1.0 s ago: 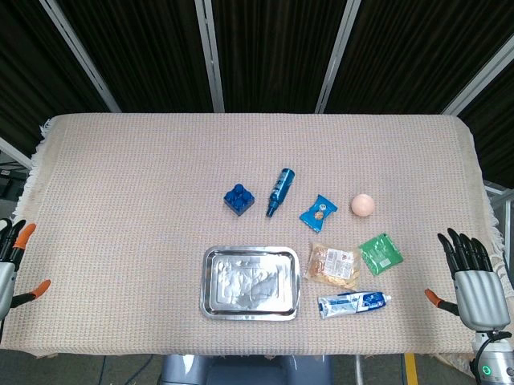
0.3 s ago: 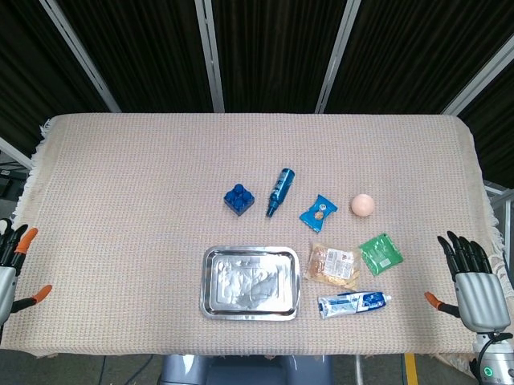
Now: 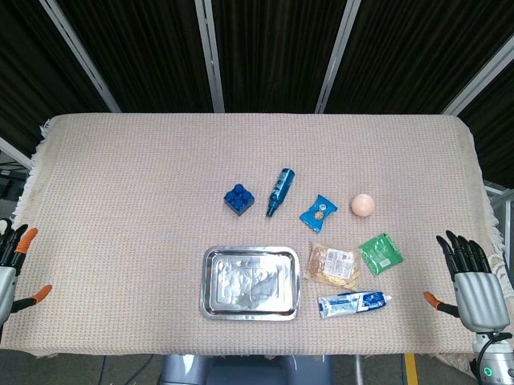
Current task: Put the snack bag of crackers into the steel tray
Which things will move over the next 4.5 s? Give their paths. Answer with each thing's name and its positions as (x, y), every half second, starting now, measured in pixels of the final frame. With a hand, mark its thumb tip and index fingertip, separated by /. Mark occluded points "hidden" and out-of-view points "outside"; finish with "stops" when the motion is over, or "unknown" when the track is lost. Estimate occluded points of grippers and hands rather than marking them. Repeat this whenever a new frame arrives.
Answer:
clear snack bag of crackers: (333, 265) (333, 265) (333, 265) (333, 265) (333, 268) (331, 273) (286, 277) (251, 284) (242, 285) (238, 286)
right robot hand: (425, 293)/(437, 236) (398, 290)/(403, 233) (352, 289)/(337, 234) (337, 292)/(319, 241) (328, 289)/(313, 249) (318, 279)/(315, 260) (277, 284)/(270, 265) (257, 286)/(245, 263) (272, 274)/(255, 237) (329, 265)/(319, 222)

